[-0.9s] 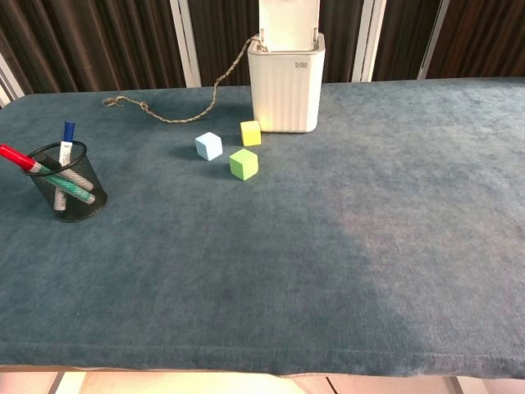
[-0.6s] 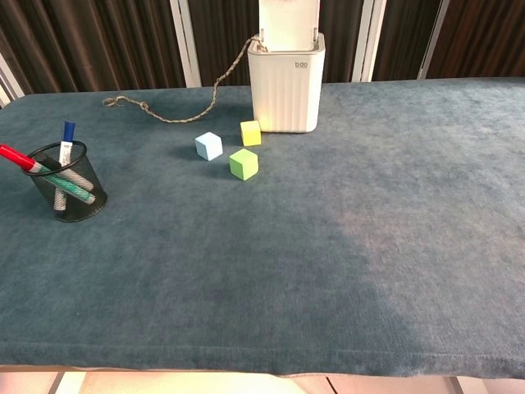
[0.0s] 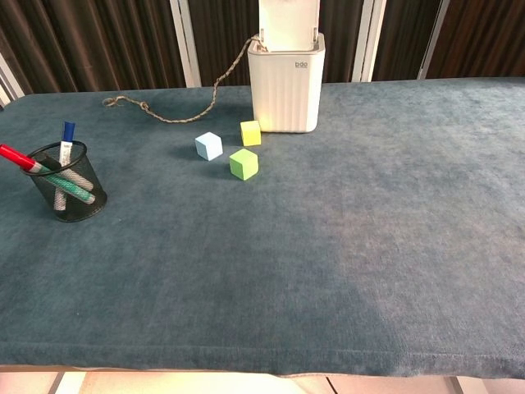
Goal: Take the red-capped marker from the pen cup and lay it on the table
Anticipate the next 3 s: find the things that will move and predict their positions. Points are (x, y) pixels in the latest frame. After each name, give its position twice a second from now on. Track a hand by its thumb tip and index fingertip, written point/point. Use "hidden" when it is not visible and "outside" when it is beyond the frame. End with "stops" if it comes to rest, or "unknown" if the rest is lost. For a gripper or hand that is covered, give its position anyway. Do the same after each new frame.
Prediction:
red-capped marker: (46, 174) (46, 174) (34, 170) (32, 117) (120, 97) (186, 138) (221, 182)
black mesh pen cup: (66, 181) (66, 181) (57, 181) (50, 182) stops
blue-capped marker: (64, 166) (64, 166) (35, 167) (28, 173) stops
black-capped marker: (66, 172) (66, 172) (54, 172) (47, 173) (43, 173) hidden (43, 173)
five-fingered robot hand: outside (9, 169)/(25, 147) (16, 156)/(21, 150) (4, 102)/(11, 87) (112, 83)/(118, 74) (187, 126)/(194, 112) (182, 132)/(202, 64)

